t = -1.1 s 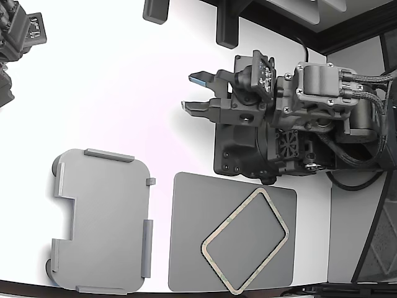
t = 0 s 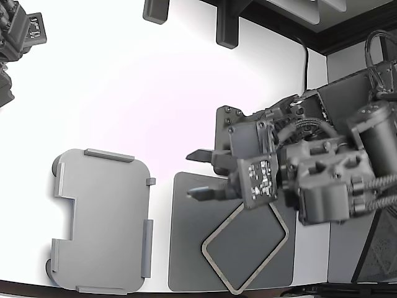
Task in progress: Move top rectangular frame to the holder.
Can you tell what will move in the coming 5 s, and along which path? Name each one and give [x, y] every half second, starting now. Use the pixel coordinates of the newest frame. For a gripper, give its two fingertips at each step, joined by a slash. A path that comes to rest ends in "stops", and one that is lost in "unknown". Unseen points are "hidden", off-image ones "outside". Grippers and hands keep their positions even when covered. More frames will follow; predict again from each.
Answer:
beige rectangular frame: [246, 240] [246, 240] [246, 240] [246, 240] [246, 240] [246, 240] [246, 242] [243, 264] [223, 291] [150, 277] [110, 233]
right gripper: [187, 193]/[186, 158] [203, 243]/[197, 219] [230, 253]/[221, 232] [229, 250]/[220, 228] [228, 246]/[219, 224] [225, 243]/[214, 220] [222, 237]/[216, 226] [220, 244]/[218, 240] [210, 254]/[210, 251] [168, 236]/[170, 236] [143, 210]/[145, 208]

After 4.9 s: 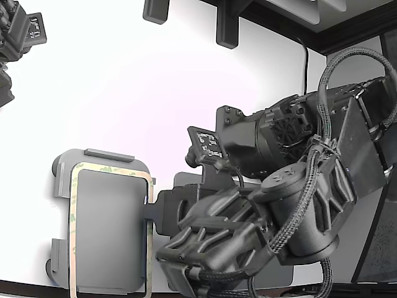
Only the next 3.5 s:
beige rectangular frame: [111, 234] [108, 229] [104, 223] [107, 221] [105, 222] stops
right gripper: [144, 211]/[145, 209] [140, 207]/[142, 205] [137, 202]/[140, 201] [140, 199]/[143, 198] [138, 200]/[141, 199] [132, 199]/[134, 192] [142, 161]/[148, 162] [172, 91]/[169, 111]

